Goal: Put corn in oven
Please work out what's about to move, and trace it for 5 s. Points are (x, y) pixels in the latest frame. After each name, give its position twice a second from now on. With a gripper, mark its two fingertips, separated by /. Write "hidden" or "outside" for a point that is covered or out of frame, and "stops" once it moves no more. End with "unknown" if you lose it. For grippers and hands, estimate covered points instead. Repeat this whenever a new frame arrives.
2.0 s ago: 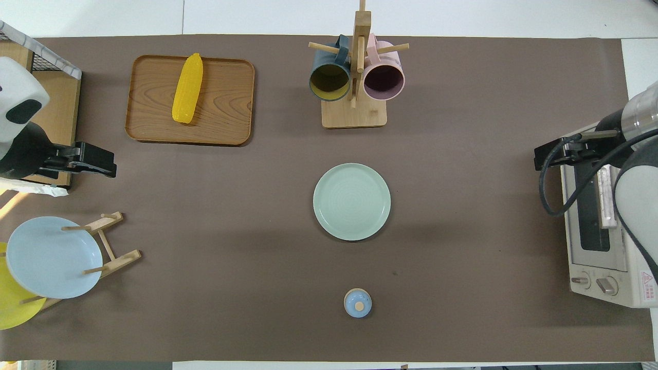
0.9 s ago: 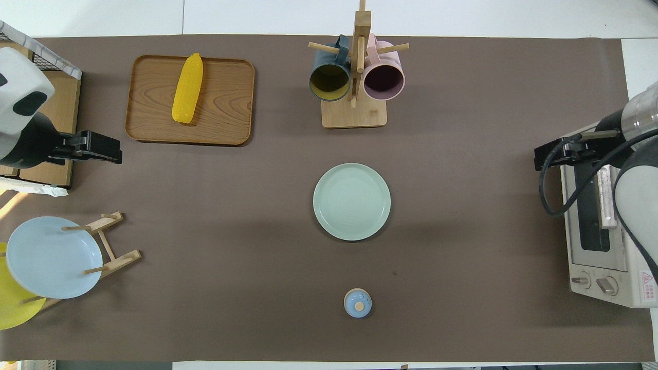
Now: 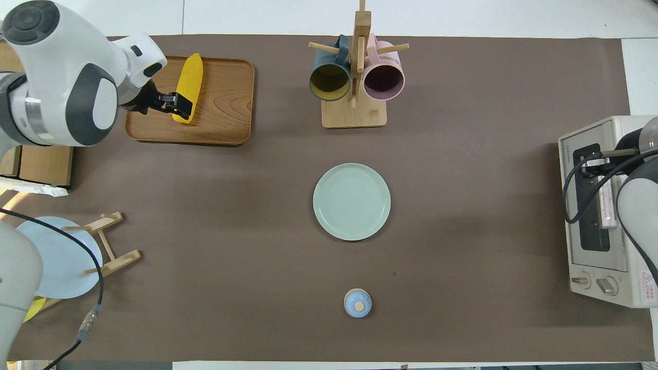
yellow corn cob: (187, 89) (187, 89) (187, 89) (187, 89) (188, 89) (191, 82) (250, 146) (316, 201) (335, 205) (353, 209) (355, 205)
toaster oven door with glass window: (593, 195) (593, 195) (593, 195) (593, 195) (593, 195) (579, 195) (551, 198) (537, 200) stops
robot's left gripper: (186, 115)/(147, 111) (201, 94)/(165, 88) (206, 100)/(172, 93) (203, 101)/(174, 94) (201, 100)/(181, 95) (211, 96)/(188, 96) (265, 156)/(240, 157) (327, 210)/(303, 212) (359, 225)/(336, 228) (365, 218)/(344, 221) (365, 213)/(344, 216)
robot's right gripper: (585, 173)/(585, 173) (604, 184)/(603, 184) (603, 191)/(603, 191) (609, 191)/(608, 191) (605, 191)/(604, 191) (557, 193)/(557, 193) (521, 192)/(520, 192) (498, 194)/(497, 194) (492, 194)/(491, 194) (473, 194)/(472, 194) (475, 180)/(461, 181)

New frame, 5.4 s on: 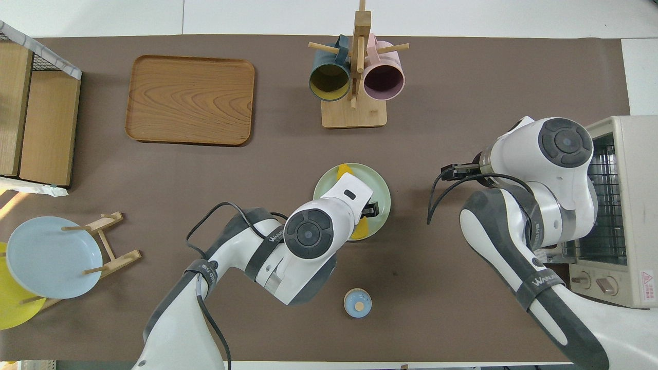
yellow corn cob: (355, 201) (355, 201) (355, 201) (355, 201) (355, 201) (354, 201) (377, 194) (396, 191) hidden hidden hidden
pale green plate: (352, 201) (352, 201) (352, 201) (352, 201) (352, 201) (351, 201) (370, 195) (398, 191) hidden hidden hidden
robot's left gripper: (365, 209)/(335, 213) (314, 191)/(273, 195) (197, 163)/(152, 168) (123, 170)/(70, 172) (113, 180)/(58, 182) (129, 163)/(77, 164) (127, 164)/(74, 165) stops
robot's right gripper: (486, 177)/(450, 178) (481, 172)/(442, 175) (406, 171)/(364, 175) (319, 193)/(281, 195) (318, 201)/(301, 203) (317, 208)/(315, 208) (333, 202)/(332, 202) (377, 189)/(376, 190) (489, 183)/(488, 183) (536, 188)/(534, 188) (549, 196)/(548, 196)

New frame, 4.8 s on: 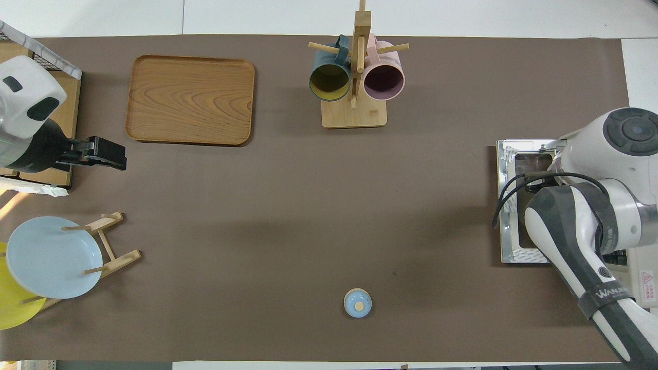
pale green plate: hidden hidden hidden hidden hidden (588, 197) (588, 197) (594, 197) (602, 197) hidden (626, 197)
toaster oven door with glass window: (535, 201) (535, 201) (535, 201) (535, 201) (535, 201) (535, 201) (535, 201) (538, 201) (558, 198) (592, 195) (593, 195)
robot's right gripper: (547, 193)/(546, 193) (552, 195)/(551, 195) (557, 196)/(552, 197) (559, 192)/(542, 193) (509, 179)/(508, 179) (476, 186)/(475, 186) (486, 191)/(486, 191) (499, 192)/(498, 192) (533, 188)/(533, 188) (602, 184)/(602, 185) (614, 191)/(611, 191)

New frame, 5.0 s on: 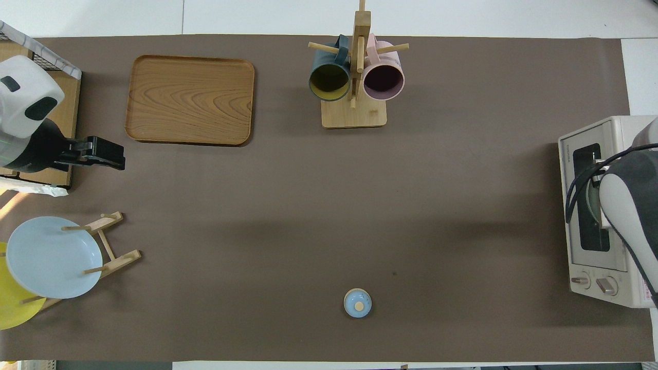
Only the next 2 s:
robot's right gripper: (613, 191)/(611, 191) (604, 167)/(569, 171) (582, 160)/(530, 169) (581, 154)/(529, 162) (581, 152)/(529, 160)

